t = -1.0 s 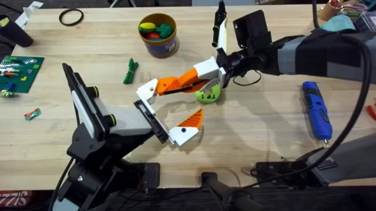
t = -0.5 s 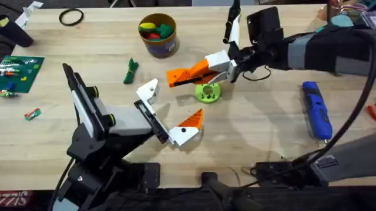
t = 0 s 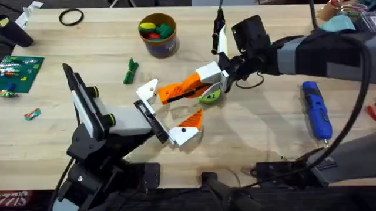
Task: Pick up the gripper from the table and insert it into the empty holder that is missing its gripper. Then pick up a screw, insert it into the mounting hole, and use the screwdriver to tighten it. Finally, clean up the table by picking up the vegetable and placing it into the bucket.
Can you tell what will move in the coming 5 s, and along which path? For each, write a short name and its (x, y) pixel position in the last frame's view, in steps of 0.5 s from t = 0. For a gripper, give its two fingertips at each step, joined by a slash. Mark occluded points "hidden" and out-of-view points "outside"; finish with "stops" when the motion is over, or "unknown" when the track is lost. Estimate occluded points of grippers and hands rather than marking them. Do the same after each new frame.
orange ribbed gripper finger: (170, 93) (165, 96) (163, 93) (160, 87) (157, 87) stops
robot's left gripper: (179, 85)/(202, 110) (177, 84)/(200, 107) (177, 84)/(200, 107) (176, 83)/(200, 106) (174, 82)/(198, 104) stops
robot's right gripper: (184, 91)/(184, 91) (179, 93)/(179, 93) (177, 90)/(177, 90) (170, 82)/(170, 82) (164, 85)/(164, 85) (160, 82)/(160, 82) (158, 81)/(158, 81) (157, 81)/(157, 81) (157, 81)/(157, 81) (157, 81)/(157, 81) (154, 81)/(156, 85)

